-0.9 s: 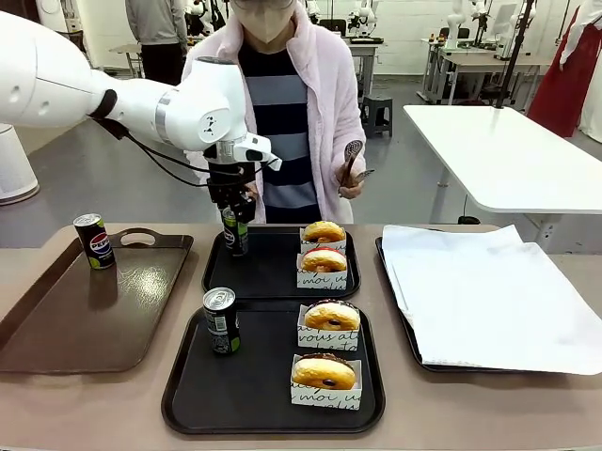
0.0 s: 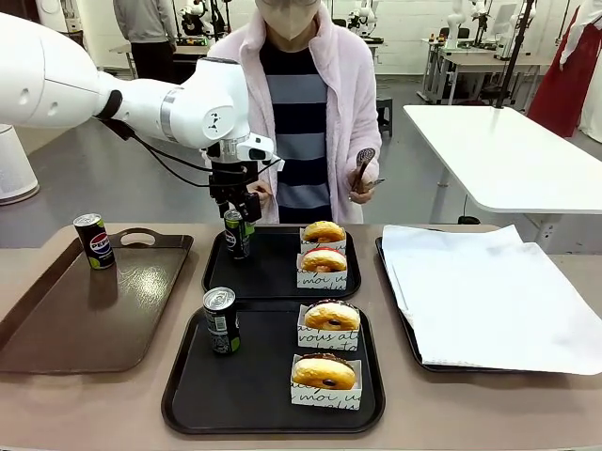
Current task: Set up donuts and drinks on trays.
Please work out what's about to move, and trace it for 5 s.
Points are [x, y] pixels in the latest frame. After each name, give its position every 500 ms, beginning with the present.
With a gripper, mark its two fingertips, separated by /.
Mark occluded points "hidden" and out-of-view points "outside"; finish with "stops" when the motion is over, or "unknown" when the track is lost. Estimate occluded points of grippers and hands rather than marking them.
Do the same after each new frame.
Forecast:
robot's left gripper: [248, 233]/[226, 218] [246, 218]/[222, 204] [220, 219]/[192, 206] [191, 246]/[164, 231] [192, 246]/[165, 232] [156, 257]/[127, 238] [78, 276]/[42, 257] [89, 278]/[54, 260] [24, 231]/[19, 243] outside outside

